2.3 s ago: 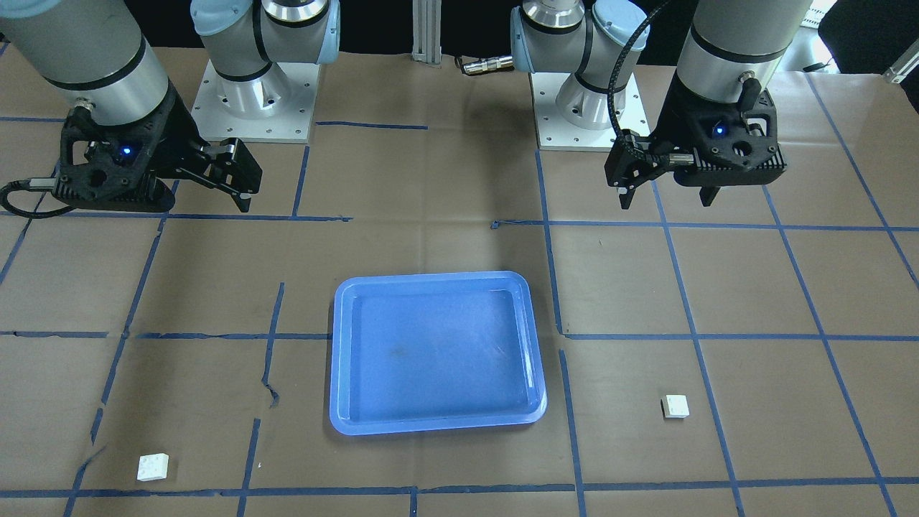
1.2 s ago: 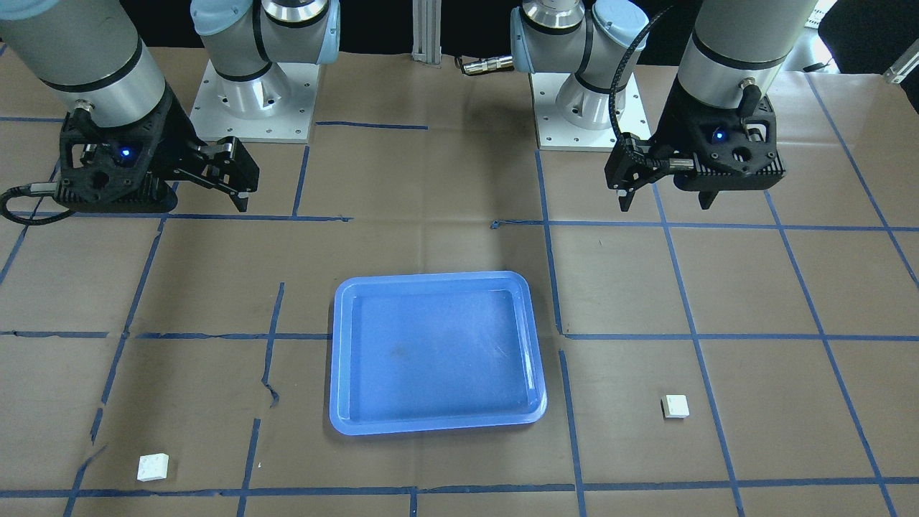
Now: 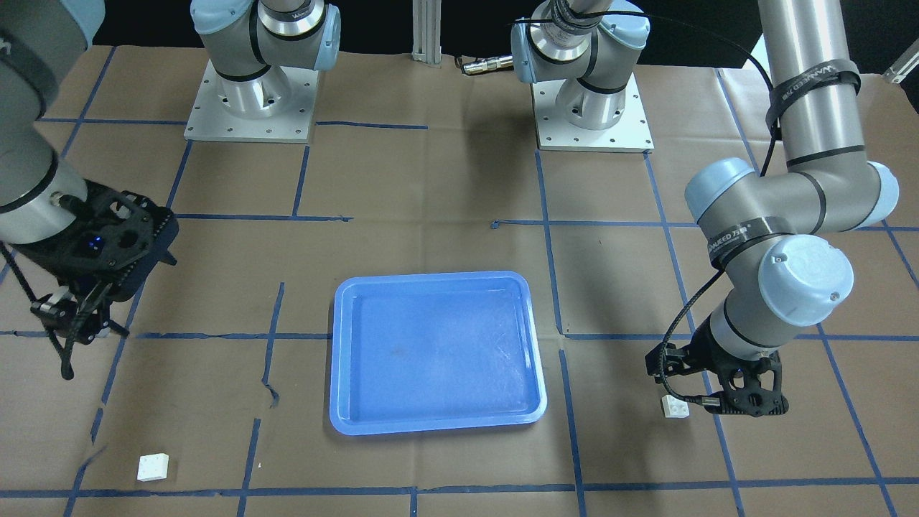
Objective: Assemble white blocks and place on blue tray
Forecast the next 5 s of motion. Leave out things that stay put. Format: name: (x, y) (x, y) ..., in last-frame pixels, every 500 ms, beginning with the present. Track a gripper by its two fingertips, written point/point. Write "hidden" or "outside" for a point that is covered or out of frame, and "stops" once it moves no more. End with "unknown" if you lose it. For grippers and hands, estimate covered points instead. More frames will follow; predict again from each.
small white block: (675, 406) (675, 406) (675, 406) (676, 407) (677, 409) (668, 408) (582, 380) (497, 352) (475, 347) (454, 342) (447, 342)
small white block: (152, 467) (152, 467) (152, 467) (152, 467) (152, 467) (152, 466) (153, 462) (154, 458) (149, 439) (145, 420) (176, 375)
robot's left gripper: (717, 377)/(658, 376) (691, 397)/(638, 393) (696, 400)/(643, 397) (700, 402)/(651, 399) (692, 406)/(657, 404) (686, 408)/(665, 406) (611, 401)/(590, 394) (508, 359)/(491, 346) (476, 348)/(470, 330) (454, 347)/(454, 328) (444, 348)/(444, 326)
robot's right gripper: (168, 267)/(123, 330) (87, 339)/(61, 415) (73, 416)/(53, 495) (102, 443)/(85, 516) (130, 441)/(114, 508) (155, 425)/(146, 487) (158, 428)/(150, 483) (159, 445)/(155, 469) (144, 443)/(138, 468) (150, 409)/(143, 435) (187, 354)/(180, 378)

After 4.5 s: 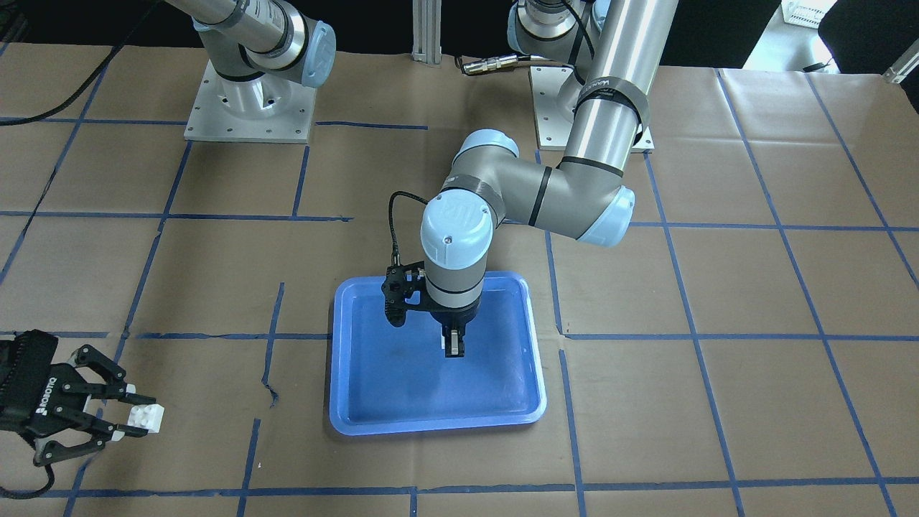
small white block: (145, 418) (179, 371) (228, 349) (286, 345) (345, 341) (391, 343) (412, 346) (414, 343) (417, 341) (421, 340) (425, 338)
robot's left gripper: (452, 347)/(452, 328) (444, 349)/(443, 325) (447, 357)/(446, 308) (496, 304)/(487, 250) (552, 216)/(527, 163) (625, 209)/(562, 181) (649, 198)/(578, 202) (643, 199)/(574, 203) (646, 196)/(577, 200) stops
robot's right gripper: (153, 404)/(146, 430) (190, 351)/(183, 375) (215, 334)/(209, 357) (253, 331)/(249, 353) (332, 331)/(329, 352) (406, 332)/(403, 352) (416, 337)/(414, 356) (418, 333)/(416, 352) (424, 330)/(422, 348) stops

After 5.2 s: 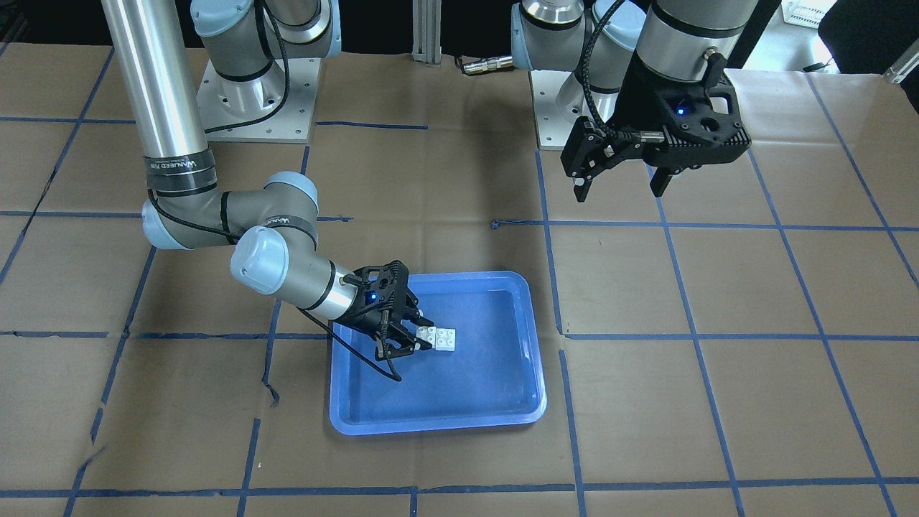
robot's right gripper: (430, 327)/(428, 345) (430, 330)/(428, 348) (430, 330)/(428, 348) (431, 327)/(429, 350) (430, 325)/(428, 353) (431, 329)/(428, 357) (431, 328)/(425, 362) (427, 325)/(405, 377) (390, 323)/(351, 373) (329, 291)/(275, 336) (262, 237)/(190, 262)

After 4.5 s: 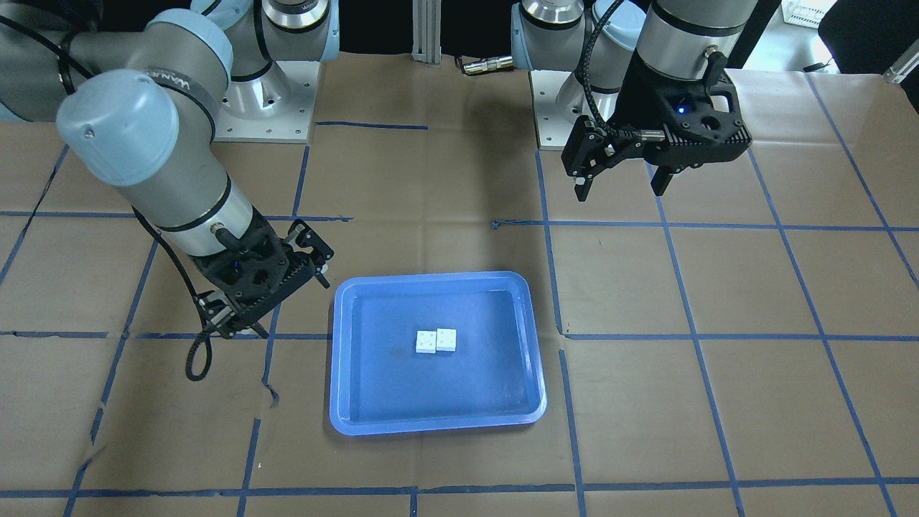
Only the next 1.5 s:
robot's right gripper: (323, 286)/(268, 330) (259, 232)/(187, 256) (251, 182)/(176, 187) (254, 175)/(180, 177)

